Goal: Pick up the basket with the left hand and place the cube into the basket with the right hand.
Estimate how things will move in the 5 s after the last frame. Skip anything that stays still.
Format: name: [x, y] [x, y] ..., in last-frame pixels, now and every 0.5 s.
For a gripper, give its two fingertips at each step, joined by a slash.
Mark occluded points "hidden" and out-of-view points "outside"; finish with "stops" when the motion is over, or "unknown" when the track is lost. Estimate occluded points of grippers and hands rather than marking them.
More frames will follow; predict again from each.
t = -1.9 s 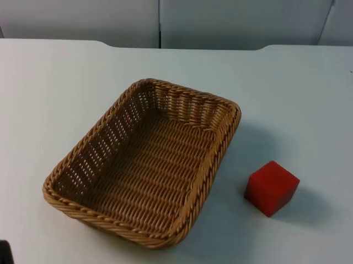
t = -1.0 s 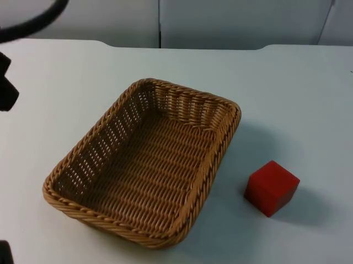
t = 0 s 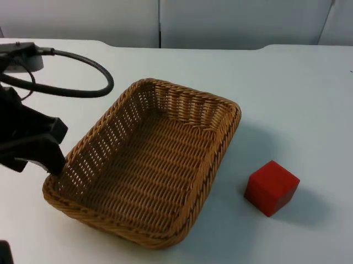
brown wicker basket: [144, 163] [143, 165] [144, 166] [143, 106] [127, 101] [120, 98] [120, 98] [120, 98] [119, 97] [118, 95] [116, 92]
left gripper: [58, 171]/[20, 169] [60, 180]/[36, 179] [63, 184]/[47, 183] [56, 112]/[37, 111] [43, 109]/[24, 109] [37, 108]/[19, 108] [37, 108]/[19, 108] [37, 107]/[19, 107] [37, 107]/[19, 107] [37, 105]/[18, 105] [36, 103]/[18, 103]

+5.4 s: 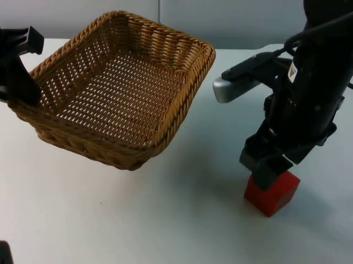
brown wicker basket: [115, 90] [114, 89] [114, 89] [114, 89] [114, 88] [113, 88] [113, 88] [113, 88] [111, 94] [109, 94] [107, 90]
red cube: [272, 188] [272, 188] [283, 185] [299, 84] [222, 21] [146, 18] [134, 19] [135, 21] [164, 59] [169, 68] [165, 64]
left gripper: [35, 102]/[17, 102] [35, 101]/[17, 101] [35, 100]/[17, 100] [35, 100]/[17, 100] [35, 100]/[17, 100] [34, 100]/[16, 100] [34, 100]/[16, 100] [34, 100]/[16, 100] [34, 100]/[16, 100] [33, 99]/[15, 99] [31, 95]/[14, 96]
right gripper: [263, 186]/[294, 161] [265, 199]/[292, 173] [278, 199]/[300, 175] [293, 91]/[314, 80] [218, 23]/[239, 22] [140, 17]/[162, 20] [127, 17]/[151, 22] [128, 18]/[153, 25] [125, 31]/[157, 39] [181, 5]/[211, 13] outside

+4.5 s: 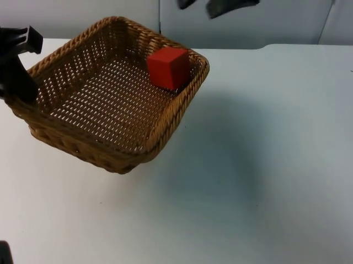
brown wicker basket: [109, 94] [107, 90] [106, 87] [105, 84] [117, 96] [131, 112] [145, 128] stops
red cube: [169, 68] [165, 64] [164, 61] [163, 58] [170, 67] [177, 79] [185, 91] [184, 95] stops
left gripper: [33, 99]/[15, 99] [31, 95]/[14, 96] [31, 93]/[14, 93] [31, 91]/[14, 91] [47, 107]/[29, 109] [67, 127]/[47, 132] [87, 147]/[66, 155] [55, 75]/[37, 81] outside outside outside

